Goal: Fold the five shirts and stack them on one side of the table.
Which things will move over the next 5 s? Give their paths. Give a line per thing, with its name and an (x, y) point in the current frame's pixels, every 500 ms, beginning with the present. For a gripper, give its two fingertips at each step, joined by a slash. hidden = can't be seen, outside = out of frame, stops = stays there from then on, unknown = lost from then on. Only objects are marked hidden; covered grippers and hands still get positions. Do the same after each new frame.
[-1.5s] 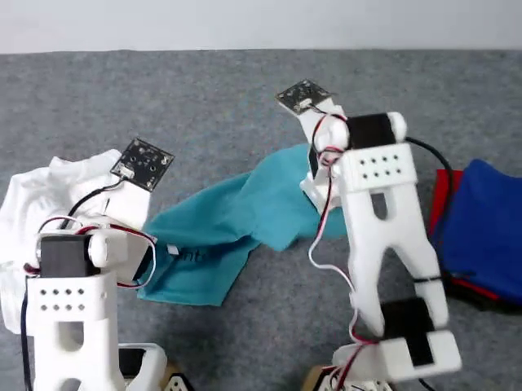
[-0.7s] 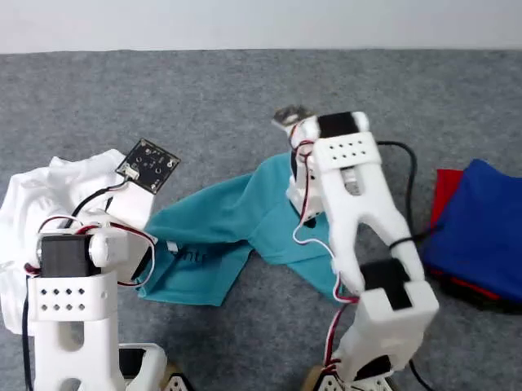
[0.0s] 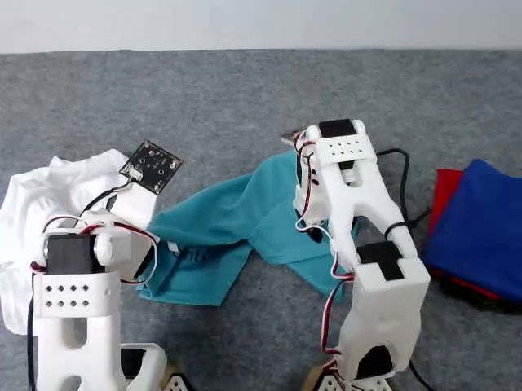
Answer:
teal printed T-shirt: (253, 231) (253, 231) (253, 231) (253, 231) (253, 231) (253, 231) (252, 229) (251, 226) (251, 221) (243, 183) (235, 145)
left gripper: (141, 259)/(146, 262) (141, 259)/(146, 262) (141, 259)/(146, 262) (141, 259)/(146, 262) (141, 259)/(146, 262) (141, 259)/(146, 262) (141, 259)/(146, 262) (141, 259)/(146, 262) (132, 242)/(137, 246) (85, 160)/(92, 165) (38, 77)/(47, 83)
right gripper: (318, 241)/(339, 233) (324, 245)/(345, 237) (329, 249)/(351, 242) (324, 249)/(345, 242) (319, 251)/(336, 244) (320, 250)/(328, 245) (319, 235)/(326, 232) (318, 213)/(325, 210) (326, 201)/(333, 197) (365, 132)/(373, 128) (404, 64)/(413, 59)

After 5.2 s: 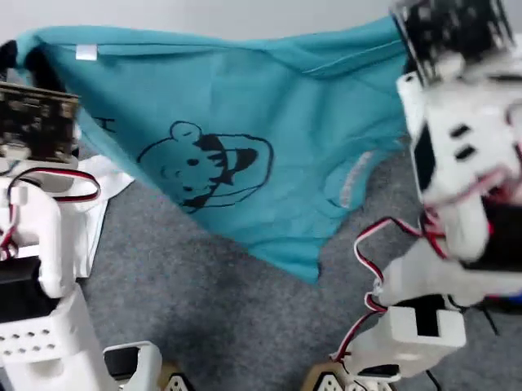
teal printed T-shirt: (232, 130) (257, 183) (281, 236) (265, 238) (261, 197) (260, 200) (260, 206) (261, 221) (261, 224) (262, 226) (263, 228)
left gripper: (19, 44)/(29, 51) (28, 95)/(39, 103) (38, 147)/(48, 156) (121, 155)/(128, 161) (126, 98)/(133, 103) (132, 114)/(138, 119) (138, 137)/(144, 142) (144, 182)/(149, 186) (144, 194)/(149, 198) (142, 204)/(147, 208) (138, 213)/(144, 219)
right gripper: (420, 37)/(429, 31) (466, 98)/(475, 91) (512, 159)/(520, 151) (410, 128)/(418, 122) (378, 63)/(389, 55) (371, 88)/(380, 82) (365, 123)/(372, 118) (364, 190)/(370, 186) (362, 224)/(368, 220) (358, 250)/(363, 246) (354, 273)/(360, 269)

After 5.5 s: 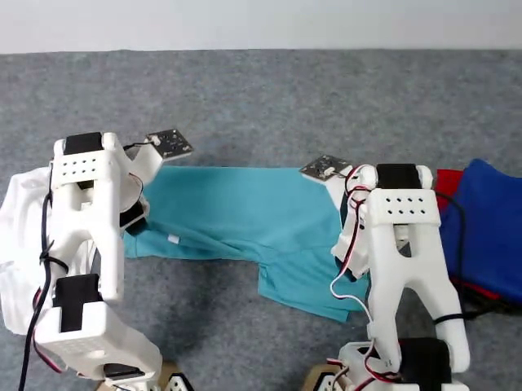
left gripper: (124, 220)/(139, 232) (103, 199)/(125, 209) (116, 184)/(137, 187) (130, 196)/(151, 200) (135, 178)/(157, 181) (185, 173)/(206, 180) (279, 213)/(293, 229) (315, 269)/(320, 293) (315, 285)/(316, 310) (311, 294)/(309, 313) (314, 283)/(315, 290)
right gripper: (352, 279)/(359, 275) (349, 267)/(365, 257) (353, 222)/(371, 210) (340, 223)/(358, 213) (338, 194)/(357, 186) (390, 168)/(410, 166) (492, 173)/(512, 178) outside outside outside outside

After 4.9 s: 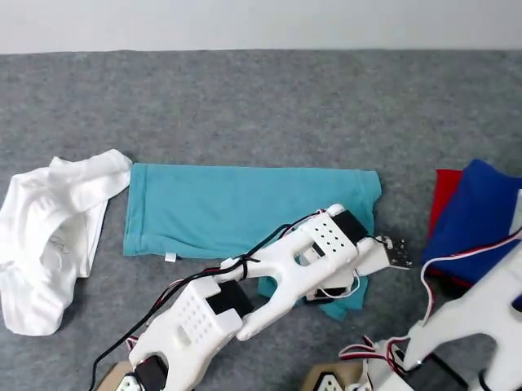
teal printed T-shirt: (262, 227) (254, 215) (250, 210) stops
left gripper: (312, 292)/(313, 299) (318, 247)/(321, 253) (309, 213)/(314, 222) (272, 184)/(285, 195) (266, 194)/(280, 205) (260, 204)/(275, 214) (248, 183)/(265, 192) (160, 183)/(181, 186) (108, 202)/(133, 202) (111, 216)/(140, 216) (138, 221)/(147, 222)

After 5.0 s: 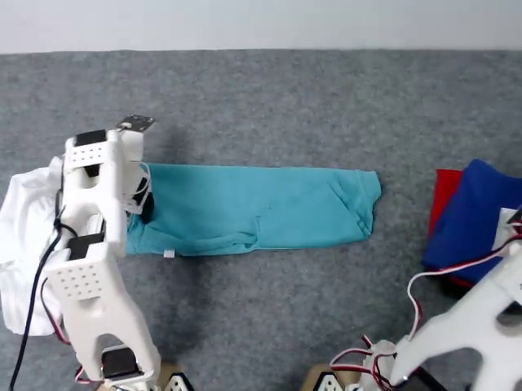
teal printed T-shirt: (250, 209) (257, 207) (283, 206) (305, 206) (309, 207) stops
left gripper: (138, 221)/(147, 222) (153, 198)/(160, 200) (213, 183)/(220, 186) (299, 185)/(305, 190) (337, 191)/(346, 199) (304, 171)/(318, 181) (210, 178)/(228, 186) (132, 236)/(151, 239) (91, 282)/(110, 280) (86, 294)/(104, 289) (86, 294)/(104, 289)
right gripper: (502, 254)/(516, 266) (502, 254)/(516, 266) (502, 254)/(516, 266) (502, 254)/(516, 266) (502, 254)/(516, 266) (484, 246)/(501, 255) (426, 229)/(445, 229) (370, 214)/(386, 205) (330, 208)/(345, 194) (310, 210)/(321, 200) (317, 217)/(324, 212)

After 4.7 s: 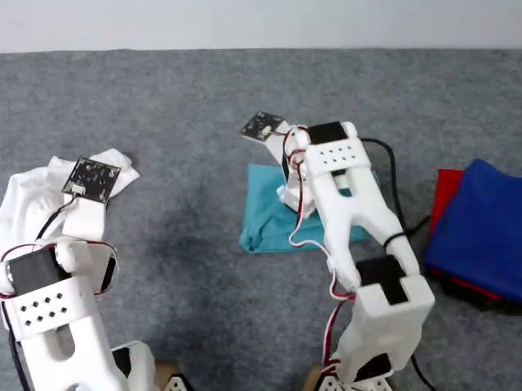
left gripper: (86, 294)/(104, 289) (86, 294)/(104, 289) (86, 294)/(104, 289) (86, 294)/(104, 289) (86, 294)/(104, 289) (76, 298)/(94, 291) (66, 302)/(83, 294) stops
right gripper: (305, 210)/(313, 204) (325, 222)/(331, 218) (353, 234)/(359, 231) (341, 223)/(350, 218) (329, 213)/(341, 206) (296, 221)/(308, 215) (263, 230)/(276, 223) (286, 206)/(299, 199) (305, 196)/(318, 190) (325, 195)/(337, 190) (338, 228)/(350, 223)

